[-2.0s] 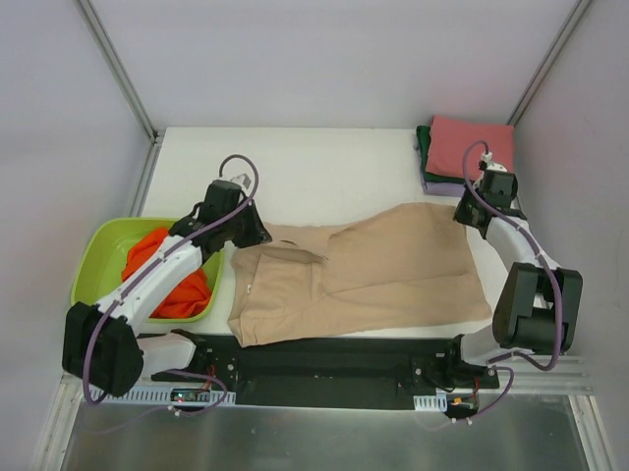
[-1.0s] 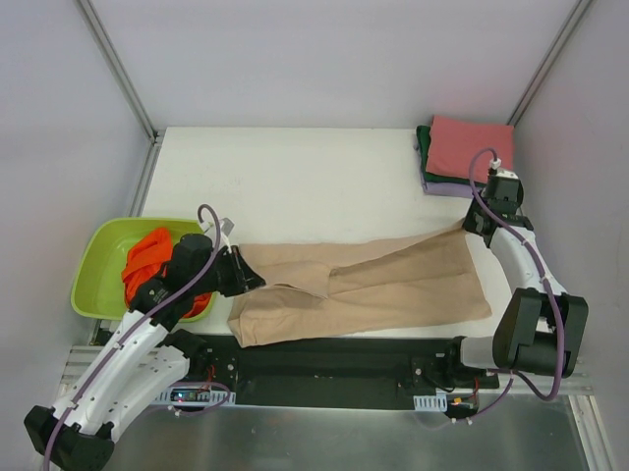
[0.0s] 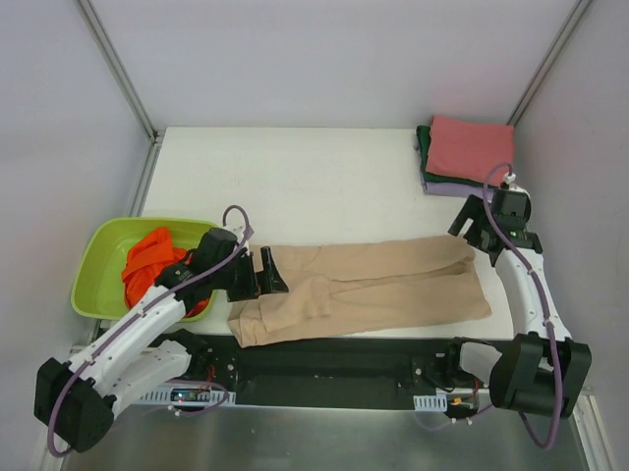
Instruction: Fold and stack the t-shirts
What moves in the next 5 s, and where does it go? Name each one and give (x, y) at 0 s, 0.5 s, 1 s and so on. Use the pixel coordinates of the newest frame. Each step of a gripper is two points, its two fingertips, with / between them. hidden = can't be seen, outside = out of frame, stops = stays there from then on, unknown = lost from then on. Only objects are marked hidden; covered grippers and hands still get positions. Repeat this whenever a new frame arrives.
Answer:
tan t-shirt: (359, 289) (359, 289) (362, 273) (353, 248) (336, 253) (334, 254) (332, 254) (334, 251) (342, 231) stops
robot's left gripper: (259, 294)/(288, 288) (269, 285)/(299, 276) (282, 243)/(310, 232) (308, 168)/(330, 154) (323, 161)/(337, 143) (321, 162)/(336, 145) (282, 151)/(305, 144) (258, 272)/(285, 262) (260, 273)/(287, 262) (285, 291)/(312, 285) (298, 316)/(320, 313)
robot's right gripper: (454, 229)/(486, 245) (429, 244)/(454, 260) (435, 249)/(460, 267) (385, 285)/(409, 296) (339, 331)/(363, 330) (332, 298)/(361, 290) (320, 229)/(350, 223) (317, 228)/(345, 221) (333, 197)/(361, 201) (329, 188)/(358, 195) (388, 233)/(417, 244)

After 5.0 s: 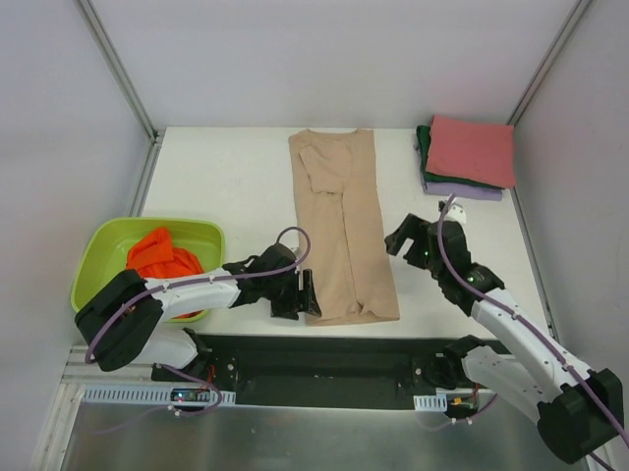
tan t-shirt: (342, 228) (342, 228) (342, 228) (342, 228) (341, 231) (334, 238) (333, 213) (334, 205) stops
robot's left gripper: (299, 316)/(320, 313) (312, 319)/(314, 319) (312, 319)/(313, 319) (312, 320)/(313, 319) (309, 322)/(310, 322) (299, 320)/(300, 320) (304, 258)/(305, 258) (303, 223)/(304, 222) (303, 216)/(304, 216) (291, 216)/(308, 209) (264, 239)/(292, 227)
robot's right gripper: (387, 238)/(416, 249) (389, 268)/(417, 278) (381, 309)/(404, 315) (386, 314)/(399, 318) (390, 322)/(390, 322) (380, 326)/(380, 326) (374, 258)/(374, 258) (373, 216)/(373, 216) (368, 206)/(368, 206) (363, 203)/(376, 206) (334, 222)/(360, 221)

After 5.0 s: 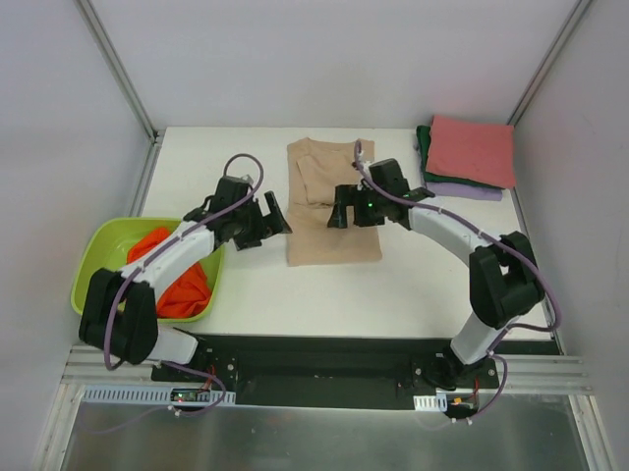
tan t-shirt: (333, 202) (333, 202) (333, 202) (333, 202) (333, 202) (332, 202) (332, 216) (329, 253) (322, 278) (323, 274) (324, 272)
robot's left gripper: (262, 242)/(290, 229) (248, 277)/(276, 263) (254, 276)/(281, 263) (277, 267)/(293, 259) (291, 262)/(292, 262) (291, 262)/(291, 261) (282, 269)/(283, 269) (257, 286)/(258, 286) (246, 281)/(247, 281) (257, 246)/(258, 246) (274, 225)/(275, 225)
robot's right gripper: (329, 225)/(355, 223) (296, 215)/(319, 212) (310, 201)/(334, 196) (368, 242)/(398, 239) (374, 262)/(401, 264) (369, 258)/(377, 260) (369, 273)/(369, 273) (357, 317)/(358, 317) (353, 333)/(353, 333) (357, 304)/(357, 304) (366, 283)/(366, 283)

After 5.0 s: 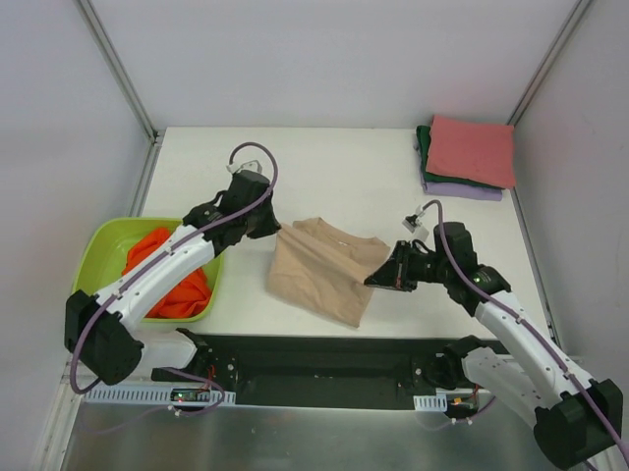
tan t-shirt: (324, 272) (327, 269) (329, 264) (329, 264) (330, 265) (335, 262) (324, 264) (324, 264) (324, 264) (318, 263) (315, 251)
robot's left gripper: (275, 224)/(276, 224) (287, 218)/(288, 218) (285, 210)/(300, 207) (278, 217)/(309, 210) (306, 228)/(331, 219) (297, 235)/(321, 225) (263, 234)/(293, 226) (251, 273)/(282, 267) (246, 286)/(276, 279) (246, 288)/(277, 281) (240, 288)/(271, 279)
robot's right gripper: (366, 282)/(366, 282) (375, 267)/(376, 267) (377, 250)/(386, 256) (364, 244)/(384, 252) (357, 241)/(374, 254) (366, 230)/(381, 245) (403, 228)/(433, 233) (371, 252)/(397, 255) (354, 263)/(377, 262) (351, 267)/(367, 265) (337, 260)/(338, 260)

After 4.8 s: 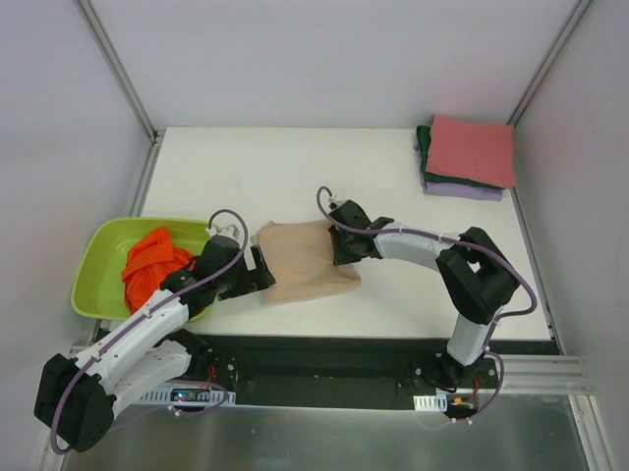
tan t-shirt: (306, 261) (333, 231) (363, 197) (401, 158) (432, 126) (448, 118) (459, 126) (464, 136) (469, 145) stops
robot's left gripper: (243, 288)/(273, 280) (224, 283)/(256, 271) (207, 282)/(239, 265) (197, 285)/(229, 265) (193, 279)/(224, 258) (195, 278)/(226, 256) (197, 276)/(229, 255) (199, 274)/(231, 253) (200, 274)/(232, 253) (203, 271)/(235, 251) (231, 266)/(263, 256)
robot's right gripper: (337, 262)/(341, 262) (354, 239)/(354, 238) (396, 180)/(396, 180) (426, 132)/(427, 132) (446, 107)/(447, 106) (469, 95)/(469, 95) (488, 115)/(489, 115) (497, 139)/(498, 139) (489, 146)/(519, 150) (481, 144)/(516, 147) (422, 210)/(454, 218)

